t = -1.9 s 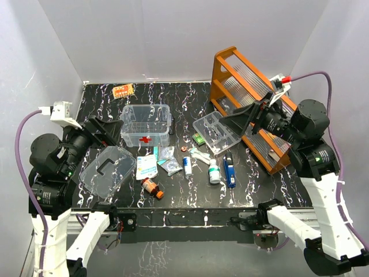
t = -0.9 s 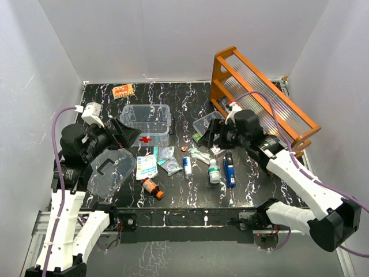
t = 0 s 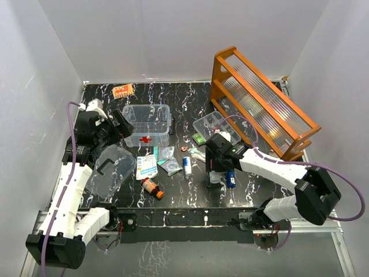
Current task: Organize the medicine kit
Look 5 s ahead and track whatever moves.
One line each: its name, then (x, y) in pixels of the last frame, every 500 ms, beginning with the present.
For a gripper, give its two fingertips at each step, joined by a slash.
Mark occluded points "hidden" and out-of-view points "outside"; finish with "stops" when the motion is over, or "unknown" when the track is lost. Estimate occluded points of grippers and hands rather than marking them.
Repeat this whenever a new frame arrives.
clear first-aid box with red cross: (146, 125) (146, 125) (146, 125) (146, 125) (148, 126) (153, 130) (161, 131) stops
white bottle with green label: (214, 172) (214, 172) (214, 169) (212, 162) (193, 141) (172, 122) (157, 127) (151, 135) (149, 139) stops
clear bag with teal strip: (170, 166) (170, 166) (170, 166) (170, 166) (170, 166) (171, 173) stops
clear bag with teal strip: (164, 153) (164, 153) (164, 153) (164, 153) (165, 154) (168, 160) stops
robot's left gripper: (114, 135)/(133, 126) (112, 134)/(130, 124) (112, 132)/(130, 121) (114, 127)/(130, 118) (119, 126)/(124, 124) (129, 128)/(131, 127) (136, 133)/(138, 131) (136, 138)/(140, 134) (133, 136)/(139, 132) (130, 132)/(136, 128) (121, 129)/(130, 125)
robot's right gripper: (209, 170)/(222, 170) (210, 172)/(219, 171) (209, 171)/(219, 170) (208, 164)/(217, 163) (190, 139)/(198, 139) (169, 124)/(177, 125) (151, 125)/(159, 127) (148, 132)/(156, 134) (145, 138)/(154, 141) (144, 136)/(153, 138) (148, 125)/(159, 124)

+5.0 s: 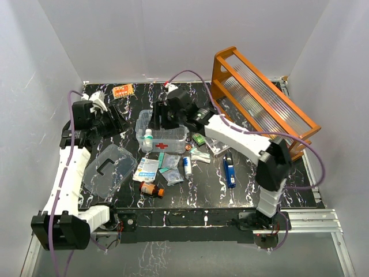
brown bottle with orange cap: (151, 189) (151, 189) (151, 189) (151, 190) (153, 184) (162, 159) (164, 151) (165, 148) (167, 137) (163, 114) (154, 95)
robot's left gripper: (120, 129)/(130, 125) (110, 122)/(123, 118) (109, 122)/(123, 117) (109, 122)/(123, 117) (108, 122)/(124, 118) (128, 120)/(140, 122) (156, 140)/(159, 139) (159, 144)/(161, 143) (160, 140)/(161, 138) (154, 110)/(157, 109) (144, 97)/(144, 95)
robot's right gripper: (149, 126)/(160, 125) (158, 182)/(169, 171) (161, 198)/(167, 187) (158, 196)/(162, 189) (161, 199)/(163, 194) (170, 167)/(172, 163) (174, 159)/(175, 154) (173, 156)/(175, 151) (172, 151)/(178, 138) (177, 110)/(190, 107) (165, 95)/(174, 104)

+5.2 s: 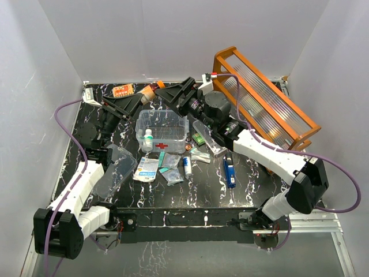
brown bottle with orange cap: (150, 92) (150, 92) (150, 93) (154, 99) (161, 121) (159, 127) (160, 132) (159, 136) (158, 140) stops
robot's left gripper: (142, 95)/(141, 93) (143, 96)/(141, 94) (144, 98)/(143, 95) (135, 111)/(141, 104) (116, 122)/(131, 115) (118, 129)/(133, 123) (121, 131)/(136, 125) (122, 132)/(137, 127) stops
robot's right gripper: (157, 90)/(164, 100) (151, 87)/(156, 95) (149, 91)/(153, 96) (153, 97)/(158, 100) (158, 120)/(166, 121) (156, 127)/(164, 127) (156, 135)/(163, 135) (155, 136)/(162, 136) (153, 140)/(163, 140) (154, 142)/(162, 142) (151, 132)/(164, 133)

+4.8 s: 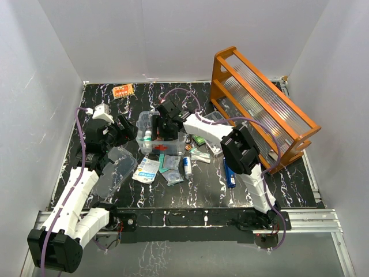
white and blue packet: (146, 170) (146, 170) (146, 170) (147, 170) (148, 171) (149, 171) (151, 170) (174, 164) (183, 146) (185, 134) (185, 127)
robot's left gripper: (122, 133)/(137, 127) (126, 138)/(141, 134) (141, 155)/(150, 153) (152, 168)/(162, 168) (151, 172)/(159, 173) (152, 172)/(156, 172) (157, 171)/(158, 171) (178, 170)/(179, 171) (184, 143)/(185, 144) (186, 137)/(186, 138) (179, 131)/(188, 140)
robot's right gripper: (152, 139)/(164, 140) (160, 127)/(173, 127) (182, 134)/(195, 136) (189, 135)/(201, 138) (190, 135)/(202, 138) (191, 134)/(202, 137) (193, 131)/(203, 134) (187, 129)/(203, 125) (193, 122)/(206, 126) (187, 129)/(192, 133) (186, 126)/(188, 128)

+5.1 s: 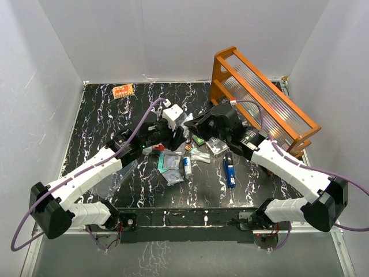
white and blue packet: (184, 126) (182, 125) (167, 124) (171, 130) (175, 136) (175, 139) (176, 140) stops
robot's left gripper: (179, 131)/(187, 139) (178, 132)/(179, 133) (167, 131)/(168, 131) (172, 135)/(173, 135) (168, 136)/(175, 133) (165, 130)/(174, 128) (167, 134)/(176, 132) (167, 135)/(177, 135) (166, 139)/(171, 139) (166, 142)/(169, 142) (165, 140)/(170, 140)
robot's right gripper: (186, 123)/(187, 125) (184, 114)/(191, 125) (199, 111)/(209, 120) (201, 112)/(211, 121) (203, 112)/(213, 121) (205, 113)/(215, 121) (204, 115)/(214, 123) (203, 116)/(213, 124) stops

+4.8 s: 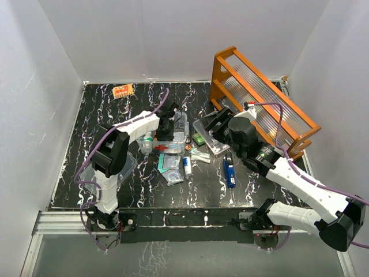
clear bag with teal strip: (172, 175) (172, 175) (172, 175) (172, 175) (171, 175) (167, 178) (163, 171) (172, 137) (180, 125) (178, 125) (172, 120)
robot's left gripper: (165, 142)/(169, 142) (162, 126)/(170, 126) (137, 108)/(151, 106) (132, 111)/(146, 109) (133, 111)/(147, 109) (133, 112)/(148, 109) (131, 111)/(146, 109) (141, 114)/(158, 111) (173, 129)/(181, 127) (177, 127)/(179, 127) (170, 121)/(171, 120)
robot's right gripper: (202, 118)/(212, 126) (191, 128)/(203, 130) (168, 166)/(179, 159) (174, 173)/(180, 169) (174, 175)/(179, 173) (172, 176)/(174, 175) (166, 174)/(168, 173) (179, 139)/(181, 139) (184, 130)/(187, 131) (182, 130)/(188, 130) (187, 126)/(200, 128)

